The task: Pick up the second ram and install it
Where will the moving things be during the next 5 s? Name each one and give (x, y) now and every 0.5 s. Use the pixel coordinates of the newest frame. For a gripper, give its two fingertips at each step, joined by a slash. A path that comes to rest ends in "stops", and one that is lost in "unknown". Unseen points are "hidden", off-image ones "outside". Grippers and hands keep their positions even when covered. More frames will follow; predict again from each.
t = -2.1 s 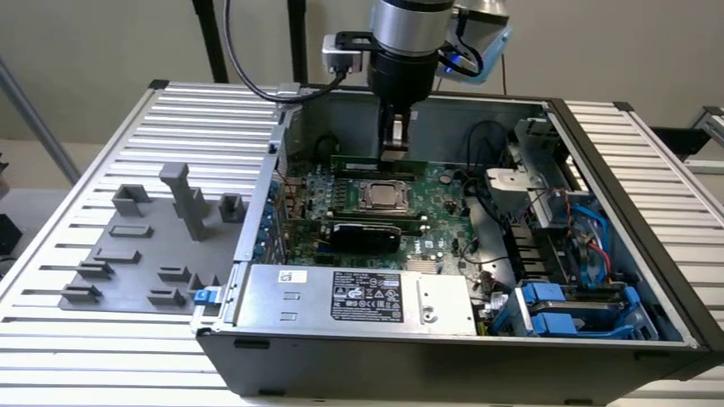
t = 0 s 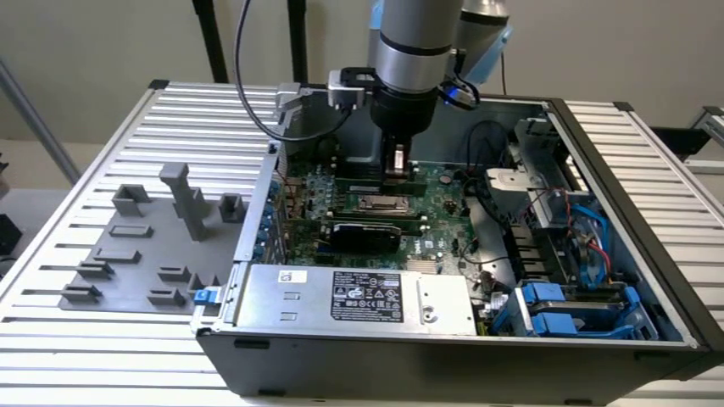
green RAM stick: (380, 188) (380, 193) (379, 198) (378, 203) (378, 208) stops
gripper: (383, 170)/(383, 170) (383, 175)/(383, 175) (382, 180)/(382, 180) (381, 184)/(381, 184) (380, 187)/(380, 187) stops

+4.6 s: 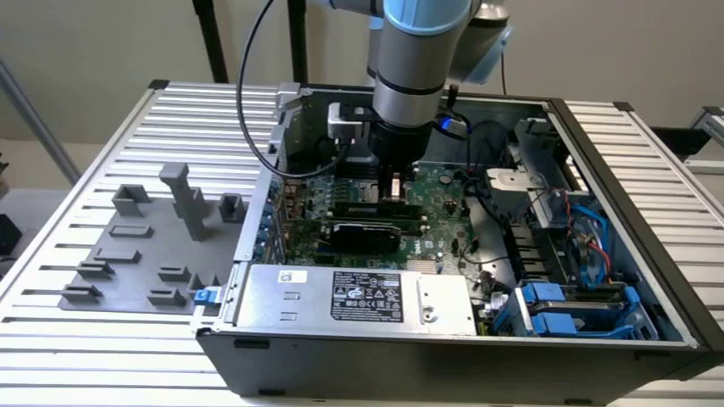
gripper: (380, 190)/(380, 190) (380, 191)/(380, 191) (380, 191)/(380, 191) (379, 191)/(379, 191) (379, 191)/(379, 191) (379, 192)/(379, 192) (379, 192)/(379, 192) (379, 193)/(379, 193) (374, 168)/(388, 208) (375, 167)/(388, 206) (375, 161)/(389, 201)

